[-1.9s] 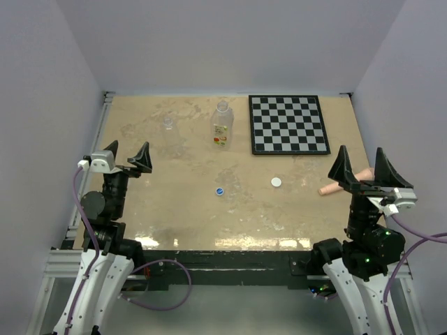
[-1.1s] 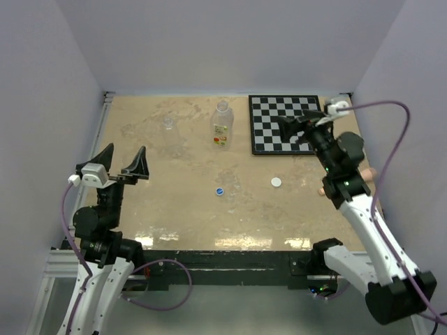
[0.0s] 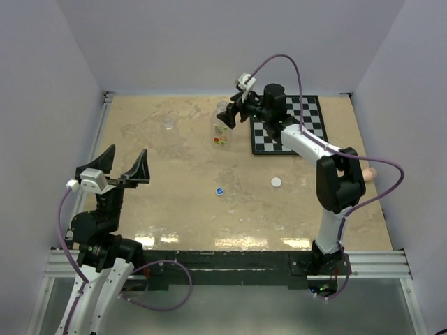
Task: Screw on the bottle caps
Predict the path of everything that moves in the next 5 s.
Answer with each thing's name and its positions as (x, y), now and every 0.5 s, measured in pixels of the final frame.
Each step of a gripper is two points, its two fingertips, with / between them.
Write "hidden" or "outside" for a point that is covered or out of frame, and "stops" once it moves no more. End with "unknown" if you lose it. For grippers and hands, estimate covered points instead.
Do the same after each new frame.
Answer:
clear bottle with fruit label: (221, 128) (221, 128) (222, 124) (222, 126) (221, 130) (217, 131) (215, 133) (214, 133) (214, 134) (207, 146) (204, 166)
robot's left gripper: (114, 144)/(144, 148) (117, 144)/(146, 148) (136, 141)/(163, 150) (174, 132)/(197, 146) (192, 130)/(214, 148) (199, 130)/(221, 146) (202, 129)/(224, 144) (203, 131)/(223, 144) (203, 133)/(223, 147) (193, 139)/(212, 157) (198, 160)/(211, 183)
robot's right gripper: (218, 116)/(231, 99) (216, 115)/(224, 105) (219, 113)/(226, 103) (222, 108)/(232, 99) (224, 111)/(235, 104) (218, 115)/(229, 109) (214, 119)/(224, 112) (214, 119)/(224, 112) (214, 122)/(229, 114) (237, 108)/(258, 99) (246, 155)/(270, 153)

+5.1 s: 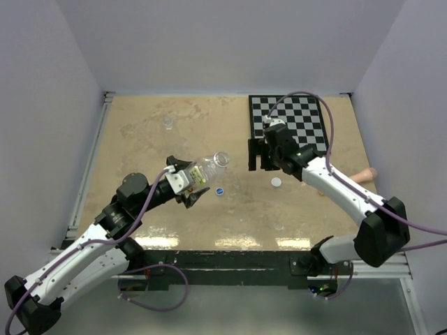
clear bottle with fruit label: (203, 172) (200, 174) (200, 174) (200, 174) (200, 174) (200, 174) (200, 174) (202, 181) (202, 180) (207, 180) (206, 182)
white bottle cap: (276, 182) (276, 182) (276, 182) (276, 182) (276, 182) (276, 182) (275, 180) hidden (245, 154) (234, 170) (232, 175)
robot's left gripper: (196, 163)/(209, 186) (192, 166)/(205, 188) (192, 166)/(205, 188) (193, 166)/(206, 188) (193, 165)/(206, 188) (193, 165)/(206, 188) (193, 165)/(206, 188) (192, 173)/(203, 195) (193, 169)/(203, 191) (202, 168)/(208, 193) (202, 169)/(207, 194)
robot's right gripper: (251, 164)/(275, 162) (274, 169)/(295, 171) (271, 176)/(289, 177) (272, 179)/(288, 179) (269, 182)/(283, 181) (270, 183)/(281, 182) (271, 182)/(280, 181) (260, 145)/(269, 142) (241, 163)/(245, 153) (235, 176)/(236, 164) (233, 182)/(233, 169)

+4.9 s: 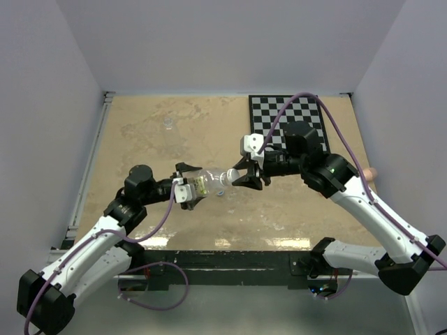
clear bottle with fruit label: (207, 182) (205, 183) (205, 184) (205, 186) (205, 186) (202, 183) (200, 178) (200, 174) (203, 172) (206, 170) (208, 176)
white bottle cap: (233, 175) (230, 177) (229, 178) (228, 180) (228, 180) (225, 174) (221, 165) (221, 159) (223, 157) (226, 154) (229, 165)
robot's left gripper: (202, 169)/(207, 194) (202, 170)/(207, 194) (202, 172)/(208, 196) (204, 174)/(208, 199) (203, 176)/(208, 200) (200, 172)/(208, 195) (195, 167)/(207, 188) (193, 162)/(208, 182) (194, 163)/(210, 182) (197, 160)/(213, 179) (197, 164)/(209, 186)
robot's right gripper: (233, 181)/(234, 169) (231, 182)/(231, 170) (230, 184)/(230, 172) (230, 186)/(230, 174) (229, 186)/(230, 174) (224, 180)/(227, 169) (220, 169)/(225, 161) (219, 162)/(226, 156) (221, 161)/(229, 157) (221, 161)/(239, 149) (235, 168)/(249, 142)

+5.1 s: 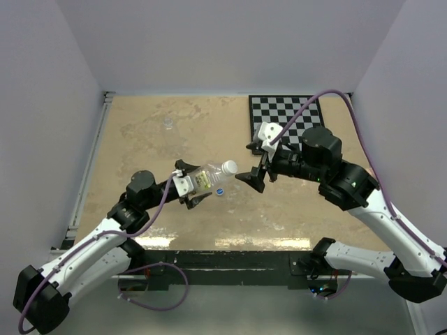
clear bottle with fruit label: (209, 177) (212, 186) (213, 187) (213, 188) (213, 188) (213, 187) (211, 183) (209, 177) (210, 171) stops
white bottle cap: (229, 167) (235, 180) (236, 181) (236, 181) (236, 181) (235, 179) (232, 173) (229, 163) (229, 155) (229, 150) (229, 157)
robot's left gripper: (202, 168)/(211, 191) (211, 177)/(215, 202) (213, 178)/(217, 202) (214, 179)/(217, 203) (214, 179)/(217, 204) (214, 178)/(217, 203) (210, 175)/(218, 199) (201, 165)/(215, 186) (199, 163)/(217, 181) (202, 158)/(220, 177) (202, 156)/(213, 178)
robot's right gripper: (236, 175)/(247, 147) (241, 187)/(243, 161) (239, 189)/(240, 165) (237, 190)/(237, 169) (237, 189)/(237, 170) (236, 184)/(236, 175) (234, 180)/(235, 169) (227, 166)/(232, 158) (227, 158)/(234, 154) (230, 154)/(247, 140) (240, 160)/(255, 137)

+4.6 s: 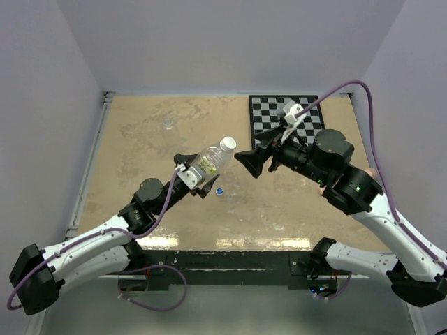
clear bottle with fruit label: (210, 161) (211, 174) (211, 186) (211, 188) (211, 188) (211, 187) (212, 182) (216, 178) (217, 181) (215, 187) (213, 193)
white bottle cap: (228, 144) (230, 162) (233, 180) (233, 182) (233, 182) (232, 180) (231, 171) (232, 161) (233, 165) (231, 174) (230, 183)
robot's left gripper: (201, 154)/(218, 173) (203, 162)/(212, 185) (211, 177)/(213, 201) (212, 178)/(213, 203) (213, 178)/(213, 203) (212, 176)/(213, 201) (209, 172)/(218, 196) (209, 168)/(225, 187) (205, 163)/(220, 182) (213, 174)/(216, 198) (217, 184)/(215, 209)
robot's right gripper: (236, 153)/(255, 135) (240, 168)/(251, 142) (240, 187)/(242, 157) (236, 192)/(234, 167) (233, 190)/(232, 171) (232, 187)/(231, 174) (227, 179)/(229, 166) (226, 164)/(232, 155) (233, 167)/(243, 148) (242, 182)/(248, 151) (235, 192)/(234, 163)

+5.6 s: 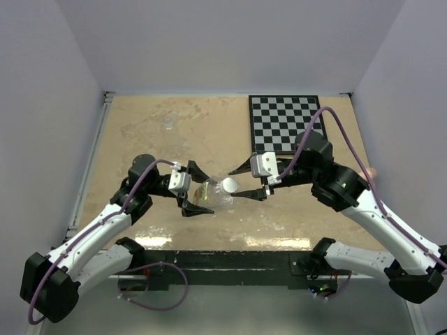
clear bottle with fruit label: (213, 194) (212, 193) (211, 184) (211, 178) (214, 179) (217, 183) (217, 183) (218, 181) (219, 177) (219, 173) (217, 167)
white bottle cap: (229, 185) (229, 184) (224, 173) (218, 164) (218, 165) (221, 171) (221, 172) (222, 167) (226, 160) (229, 152) (226, 146)
robot's left gripper: (218, 185)/(214, 210) (216, 183)/(214, 208) (216, 175)/(221, 200) (209, 167)/(219, 190) (216, 174)/(220, 199) (218, 176)/(221, 201) (218, 177)/(220, 202) (218, 176)/(221, 201) (216, 168)/(229, 190) (214, 167)/(235, 182) (210, 160)/(227, 178)
robot's right gripper: (231, 193)/(229, 174) (230, 191)/(228, 177) (227, 181)/(227, 168) (228, 180)/(230, 163) (225, 184)/(227, 153) (213, 183)/(212, 159) (211, 181)/(210, 164) (210, 179)/(209, 165) (213, 164)/(216, 152) (219, 155)/(226, 146) (222, 153)/(234, 133)

